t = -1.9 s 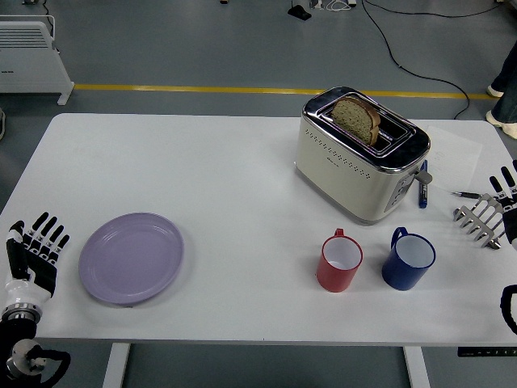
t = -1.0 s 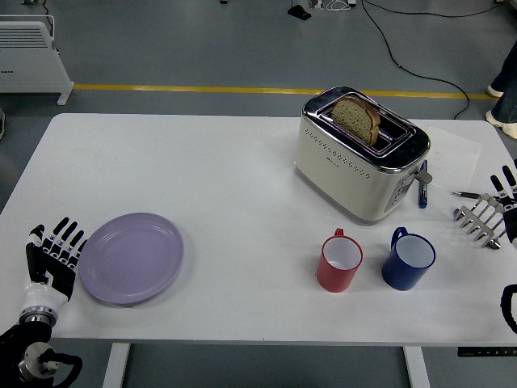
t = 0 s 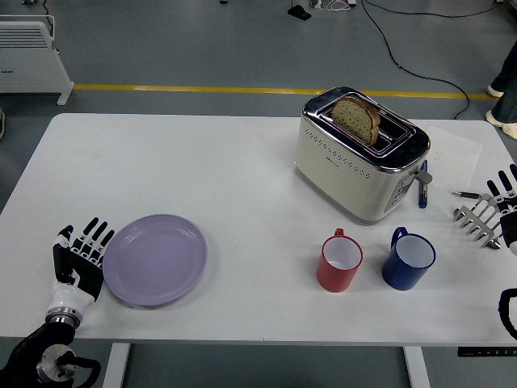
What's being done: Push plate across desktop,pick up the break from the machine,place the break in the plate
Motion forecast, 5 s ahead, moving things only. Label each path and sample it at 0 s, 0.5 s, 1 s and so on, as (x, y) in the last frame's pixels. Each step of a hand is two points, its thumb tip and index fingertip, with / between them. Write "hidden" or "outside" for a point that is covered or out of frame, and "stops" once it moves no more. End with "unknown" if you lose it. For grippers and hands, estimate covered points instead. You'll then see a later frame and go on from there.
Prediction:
purple plate: (154, 259) (179, 261) (200, 266) (215, 271) (223, 274) (232, 277) stops
left robot hand: (70, 226)/(97, 218) (95, 218)/(121, 211) (114, 217)/(141, 209) (130, 217)/(157, 209) (141, 215)/(169, 209) (144, 212)/(172, 205) (102, 196)/(130, 186) (33, 188)/(62, 174) (4, 197)/(32, 180) (3, 201)/(32, 185) (7, 202)/(37, 186)
right robot hand: outside outside outside outside outside outside outside (389, 87)/(406, 53) (351, 102)/(362, 61) (340, 123)/(342, 81) (341, 129)/(340, 93)

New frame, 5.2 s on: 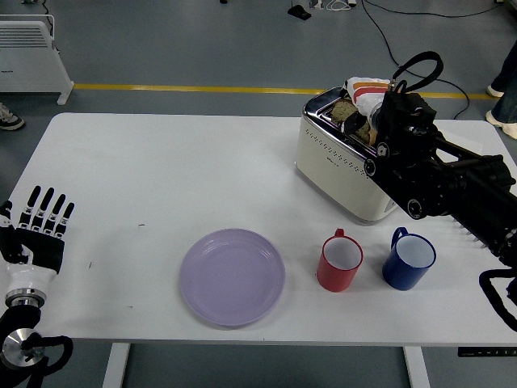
slice of bread: (355, 131) (352, 133) (351, 134) (350, 133) (349, 120) (343, 95) (292, 103) (247, 186) (240, 245) (245, 258) (243, 263)
right robot hand: (342, 129)/(341, 96) (344, 118)/(342, 99) (343, 123)/(340, 105) (340, 120)/(338, 102) (341, 102)/(337, 83) (340, 71)/(336, 50) (298, 73)/(290, 51) (248, 155)/(236, 135) (238, 215)/(226, 198) (238, 227)/(228, 212) (226, 219)/(220, 199)

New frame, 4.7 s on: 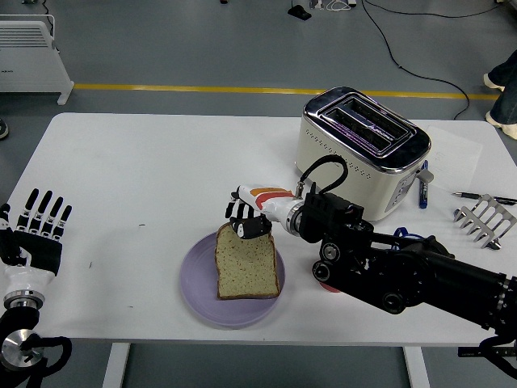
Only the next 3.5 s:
left robot hand: (6, 205)/(36, 190) (9, 205)/(39, 191) (3, 204)/(33, 188) (0, 202)/(23, 186) (0, 200)/(14, 182) (0, 198)/(10, 180) stops
right robot hand: (236, 230)/(227, 216) (219, 212)/(216, 188) (259, 91)/(257, 56) outside outside outside outside outside

